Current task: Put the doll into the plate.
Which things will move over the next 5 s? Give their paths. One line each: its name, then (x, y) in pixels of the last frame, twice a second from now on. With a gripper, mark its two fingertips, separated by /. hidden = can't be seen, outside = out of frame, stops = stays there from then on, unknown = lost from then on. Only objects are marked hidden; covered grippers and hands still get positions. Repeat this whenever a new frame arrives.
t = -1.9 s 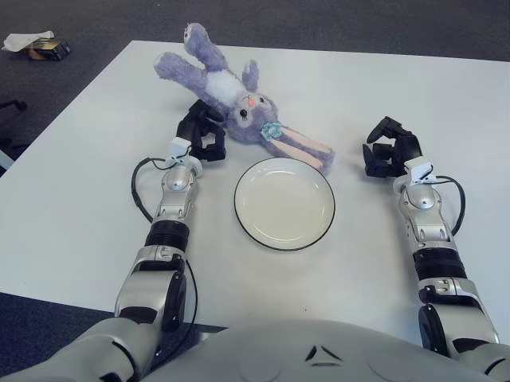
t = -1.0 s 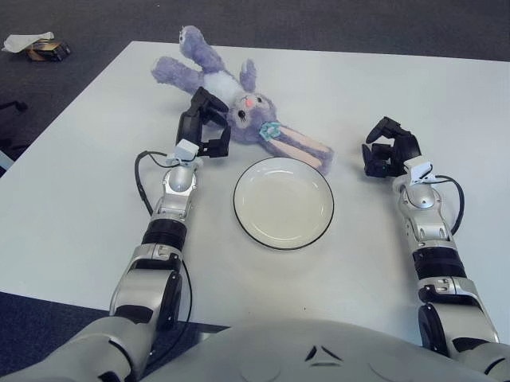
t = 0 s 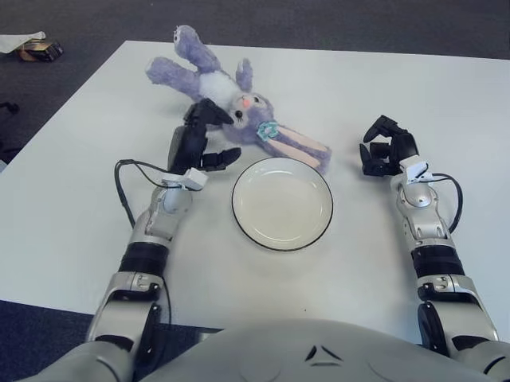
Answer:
left gripper: (240, 150)/(233, 123) (233, 164)/(233, 123) (225, 167)/(232, 119) (225, 165)/(240, 112) (230, 161)/(248, 102) (231, 152)/(252, 91) (231, 142)/(255, 80) (230, 132)/(257, 68) (226, 128)/(256, 65) (215, 134)/(249, 77) (207, 134)/(245, 80)

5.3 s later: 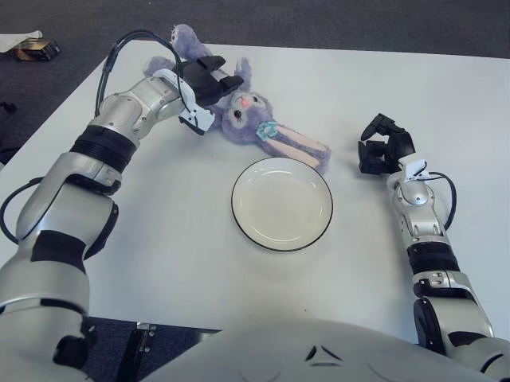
left gripper: (202, 133)/(242, 80) (203, 123)/(244, 68) (209, 118)/(247, 60) (219, 118)/(254, 59) (224, 118)/(259, 61) (225, 119)/(260, 68) (226, 121)/(261, 74) (225, 125)/(258, 79) (223, 129)/(255, 83) (220, 132)/(253, 87) (219, 133)/(247, 93)
right gripper: (360, 142)/(363, 138) (361, 142)/(363, 139) (360, 142)/(362, 139) (359, 143)/(361, 140) (359, 144)/(361, 141) (359, 145)/(361, 142) (359, 146)/(361, 143) (358, 148)/(360, 145) (356, 150)/(359, 147) stops

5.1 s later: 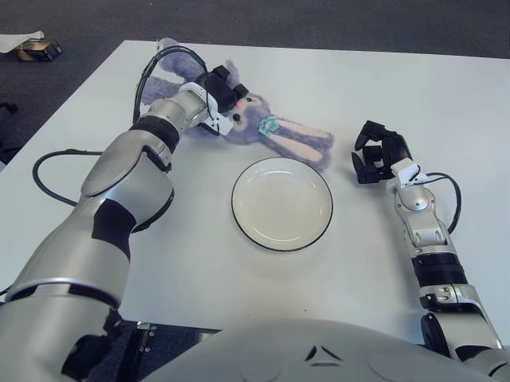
purple plush rabbit doll: (233, 108) (232, 110) (231, 111) (229, 111) (228, 111) (228, 108) (226, 102) (224, 93) (230, 93) (236, 93) (242, 92)
left gripper: (218, 134)/(246, 94) (218, 133)/(245, 94) (219, 132)/(242, 95) (221, 131)/(240, 95) (219, 128)/(240, 93) (218, 123)/(241, 88) (216, 118)/(238, 81) (215, 110)/(237, 70) (217, 106)/(244, 66) (219, 101)/(251, 62) (222, 97)/(258, 57)

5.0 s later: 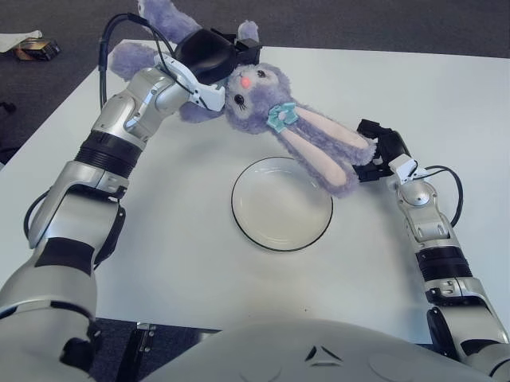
purple plush rabbit doll: (242, 92) (256, 108) (276, 132) (309, 171) (314, 176) (319, 181) (324, 186) (324, 195) (325, 199) (324, 203) (322, 205)
white plate with dark rim: (283, 205) (283, 205) (283, 205) (283, 205) (286, 211) (289, 217) (292, 223) stops
left gripper: (222, 97)/(258, 57) (227, 114)/(265, 64) (233, 130)/(273, 80) (257, 162)/(295, 112) (262, 167)/(299, 116) (267, 172)/(302, 121) (272, 177)/(306, 125) (272, 172)/(312, 129) (272, 182)/(323, 132) (268, 185)/(327, 136) (268, 188)/(331, 144)

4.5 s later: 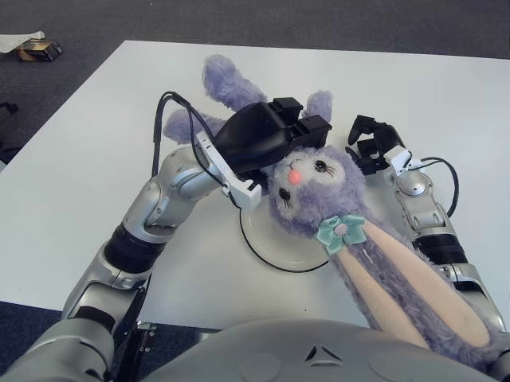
purple plush rabbit doll: (324, 203) (322, 205) (321, 208) (327, 214) (332, 219) (339, 221) (340, 225) (327, 223) (321, 223) (319, 223) (316, 223)
left gripper: (268, 185)/(327, 136) (268, 188)/(331, 144) (271, 192)/(336, 151) (284, 198)/(345, 154) (296, 207)/(351, 151) (307, 214)/(355, 148) (310, 217)/(357, 156) (316, 223)/(366, 161) (297, 202)/(346, 143) (273, 174)/(318, 119) (248, 146)/(291, 95)

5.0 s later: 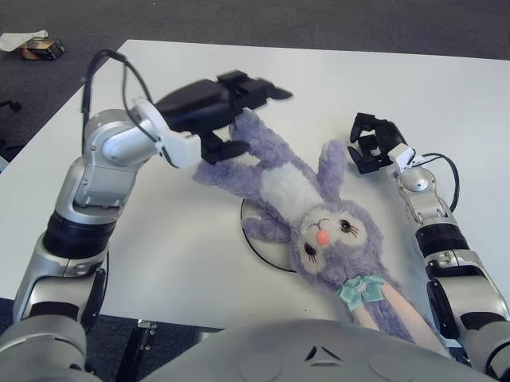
left gripper: (248, 146)/(291, 95) (234, 105)/(260, 52) (207, 66)/(228, 18) (193, 63)/(213, 27) (200, 104)/(206, 71) (204, 127)/(205, 102) (205, 129)/(210, 119) (206, 131)/(211, 122) (208, 133)/(213, 125) (210, 135)/(215, 128) (214, 138)/(219, 131)
right gripper: (348, 147)/(352, 142) (347, 147)/(351, 141) (347, 146)/(351, 141) (347, 146)/(351, 141) (347, 148)/(351, 142) (348, 148)/(353, 143) (351, 147)/(356, 142) (357, 145)/(360, 141) (362, 142)/(364, 139) (367, 139)/(367, 138) (369, 141)/(370, 138)

